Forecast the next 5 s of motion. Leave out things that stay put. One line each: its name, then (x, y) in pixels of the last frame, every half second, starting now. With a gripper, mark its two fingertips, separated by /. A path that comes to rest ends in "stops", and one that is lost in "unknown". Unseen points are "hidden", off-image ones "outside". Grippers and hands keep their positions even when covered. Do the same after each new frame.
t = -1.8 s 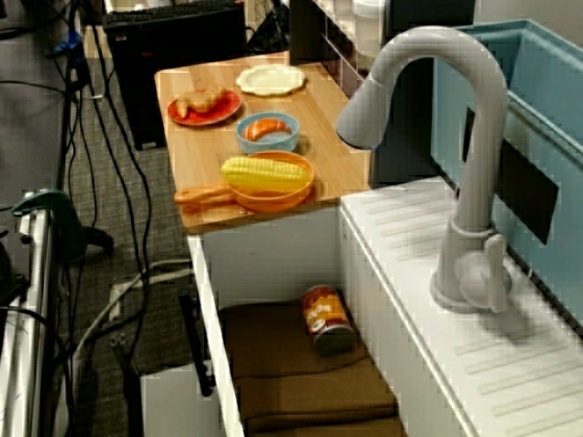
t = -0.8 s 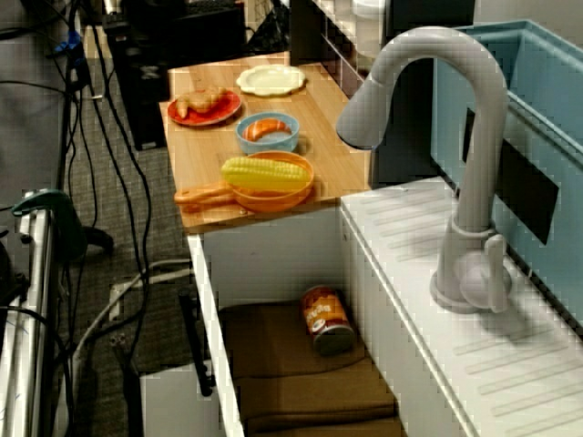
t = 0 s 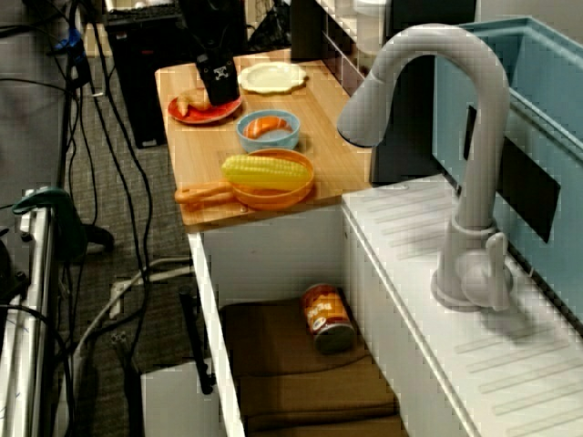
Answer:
yellow toy corn cob: (265, 174) (265, 174) (265, 174) (265, 174) (265, 174) (265, 174) (265, 174) (265, 174) (265, 174) (265, 173) (256, 164)
black robot gripper: (225, 102)/(210, 79) (225, 108)/(210, 84) (231, 117)/(215, 92) (246, 151)/(228, 123) (249, 162)/(231, 133) (252, 173)/(234, 144) (255, 174)/(237, 146) (258, 178)/(238, 150) (264, 183)/(243, 154) (271, 188)/(251, 158) (262, 177)/(246, 151)

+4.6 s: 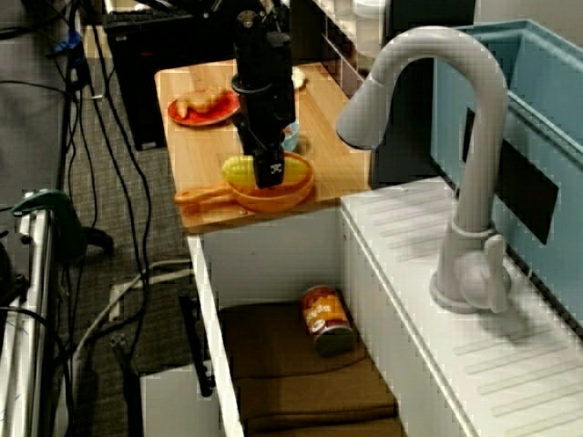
yellow toy corn cob: (264, 171) (254, 162) (235, 119) (233, 87) (253, 69) (260, 63) (257, 63) (277, 102) (282, 111) stops
black robot gripper: (270, 186)/(252, 159) (261, 174)/(244, 149) (242, 129)/(227, 107) (240, 96)/(225, 76) (262, 80)/(244, 61) (271, 75)/(251, 57) (267, 75)/(248, 56) (265, 79)/(238, 62) (263, 84)/(237, 66) (264, 83)/(240, 66) (267, 85)/(246, 67)

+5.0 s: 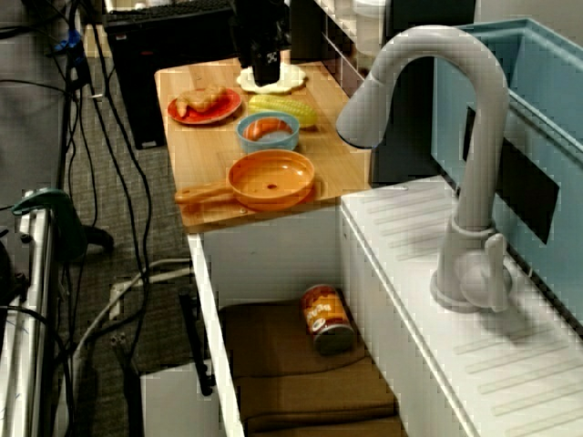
black robot gripper: (267, 85)/(246, 67) (268, 98)/(247, 79) (268, 104)/(249, 85) (267, 112)/(248, 91) (265, 119)/(246, 98) (262, 125)/(244, 104) (263, 124)/(244, 103) (268, 124)/(247, 104) (277, 128)/(254, 107) (281, 132)/(259, 111) (280, 134)/(259, 113)

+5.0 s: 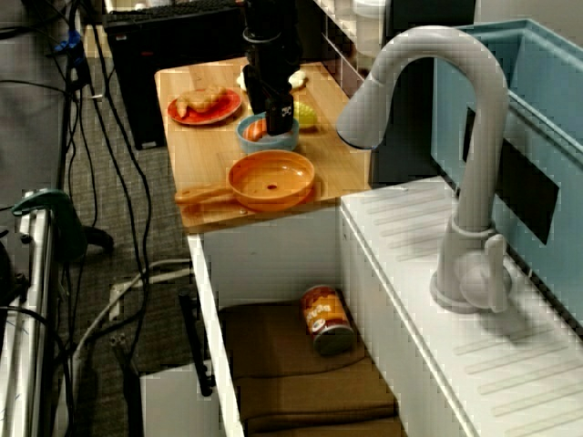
orange and white toy sushi: (268, 131) (268, 131) (268, 131) (267, 130) (267, 119) (267, 109) (268, 103) (267, 101) (257, 110) (248, 124) (250, 148)
black robot gripper: (280, 134)/(259, 113) (277, 136)/(256, 115) (276, 139)/(255, 119) (272, 139)/(255, 121) (272, 125)/(255, 108) (271, 112)/(254, 96) (272, 106)/(255, 90) (269, 102)/(252, 86) (258, 112)/(242, 95) (248, 127)/(234, 108) (248, 146)/(233, 125)

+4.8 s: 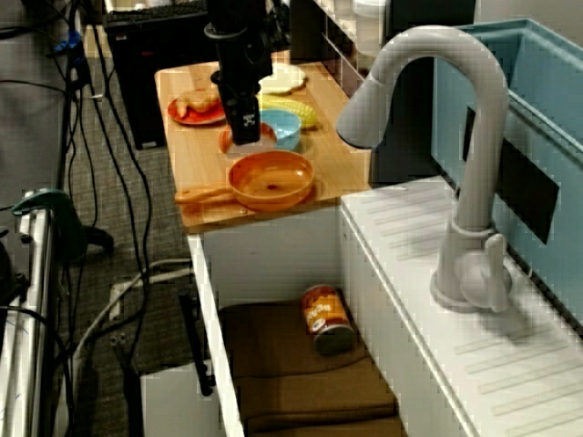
orange and white toy sushi: (248, 139) (254, 162) (257, 177) stops
black robot gripper: (247, 143)/(233, 123) (249, 151)/(232, 127) (248, 153)/(230, 127) (244, 142)/(226, 119) (245, 129)/(225, 106) (248, 121)/(226, 99) (250, 114)/(224, 95) (250, 110)/(219, 96) (251, 110)/(217, 99) (253, 110)/(217, 103) (254, 111)/(217, 106)

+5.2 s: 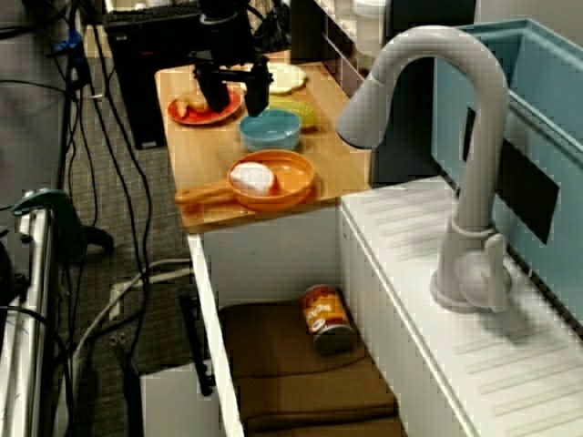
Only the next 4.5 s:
black robot gripper: (256, 115)/(219, 111) (254, 122)/(216, 119) (250, 124)/(213, 121) (252, 117)/(222, 107) (257, 112)/(242, 91) (256, 114)/(257, 89) (254, 113)/(264, 89) (253, 111)/(270, 87) (256, 102)/(273, 78) (259, 93)/(275, 69)

